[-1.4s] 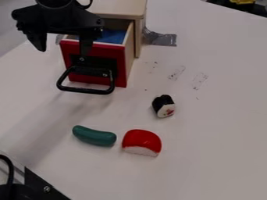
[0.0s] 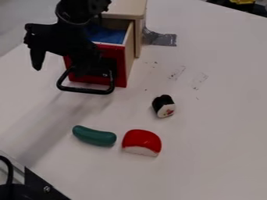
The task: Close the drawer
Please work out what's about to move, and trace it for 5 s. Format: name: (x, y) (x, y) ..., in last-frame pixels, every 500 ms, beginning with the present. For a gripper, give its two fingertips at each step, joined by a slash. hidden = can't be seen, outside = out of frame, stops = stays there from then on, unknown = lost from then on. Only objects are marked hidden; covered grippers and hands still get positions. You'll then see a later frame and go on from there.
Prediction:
red-fronted drawer with black handle: (98, 53) (98, 53) (98, 53) (98, 53) (98, 53) (100, 50) (104, 44) (107, 40) (110, 37) (112, 34) (114, 32)
small wooden cabinet: (108, 24) (108, 24) (108, 24) (108, 24) (108, 24) (108, 24) (108, 24) (109, 24) (111, 23) (113, 23) (115, 23)
black robot gripper: (38, 70)/(78, 76) (58, 71)/(97, 79) (72, 72)/(109, 80) (78, 71)/(114, 80) (84, 71)/(118, 79) (90, 67)/(123, 75) (95, 59)/(126, 67) (99, 54)/(130, 62) (104, 51)/(134, 58) (108, 48)/(138, 55) (110, 47)/(139, 54)

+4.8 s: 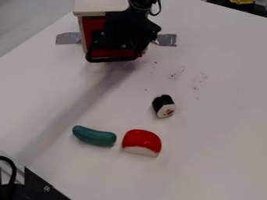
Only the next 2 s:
black robot gripper: (111, 46)/(140, 53) (109, 54)/(138, 62) (107, 60)/(137, 66) (97, 47)/(131, 53) (81, 30)/(120, 37)

